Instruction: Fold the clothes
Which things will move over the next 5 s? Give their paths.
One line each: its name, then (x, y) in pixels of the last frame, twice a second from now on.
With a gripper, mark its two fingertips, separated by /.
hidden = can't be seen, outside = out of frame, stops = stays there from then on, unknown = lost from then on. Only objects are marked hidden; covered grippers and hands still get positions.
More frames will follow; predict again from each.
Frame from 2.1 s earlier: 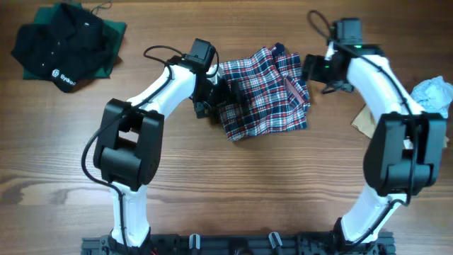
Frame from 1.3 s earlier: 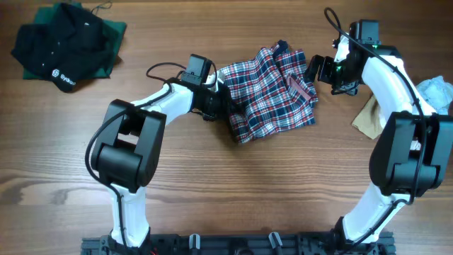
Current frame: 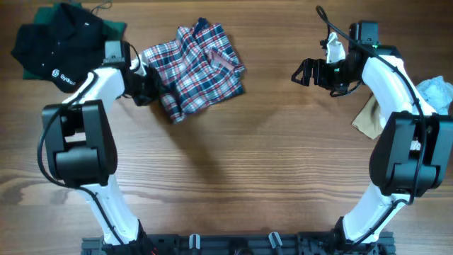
red and navy plaid garment: (195, 69) (161, 49) (130, 38) (107, 36) (98, 33) (79, 32) (69, 40) (71, 47) stops
robot's left gripper: (165, 91)/(166, 90) (134, 45)/(135, 45) (98, 42)/(99, 42) (79, 38)/(81, 37) (68, 25)/(70, 24) (38, 34)/(43, 32) (24, 48)/(33, 45) (38, 53)/(47, 48) (54, 19)/(54, 19) (66, 26)/(70, 24) (38, 22)/(38, 22)
robot's right gripper: (293, 78)/(318, 83) (293, 79)/(318, 84) (293, 81)/(318, 87) (293, 83)/(318, 88) (293, 83)/(318, 88) (293, 84)/(318, 90) (293, 86)/(318, 92) (293, 86)/(318, 93) (293, 84)/(318, 90) (294, 88)/(320, 94) (295, 88)/(321, 94)

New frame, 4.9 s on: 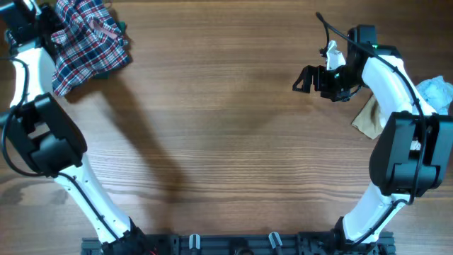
robot's left gripper: (44, 13)/(44, 13) (34, 48)/(34, 48) (21, 31)/(32, 25) outside (34, 15)/(79, 17) (40, 16)/(84, 19) stops
robot's right gripper: (295, 88)/(320, 94) (296, 87)/(322, 94) (296, 87)/(322, 94) (308, 73)/(338, 83) (311, 91)/(351, 97) (328, 117)/(367, 131) (325, 118)/(363, 132) (327, 107)/(366, 117) (322, 123)/(356, 123) (338, 123)/(372, 124) (340, 125)/(374, 128)

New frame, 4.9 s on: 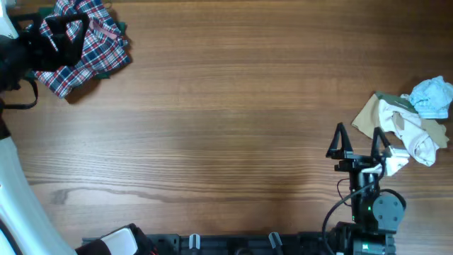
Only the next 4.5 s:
robot's left gripper: (40, 16)/(84, 19) (40, 16)/(84, 19) (40, 16)/(84, 19) (48, 27)/(90, 27) (130, 60)/(166, 79) (139, 104)/(173, 116) (124, 130)/(153, 128) (125, 136)/(156, 134) stops
robot's right gripper: (341, 124)/(375, 127) (331, 129)/(367, 129) stops

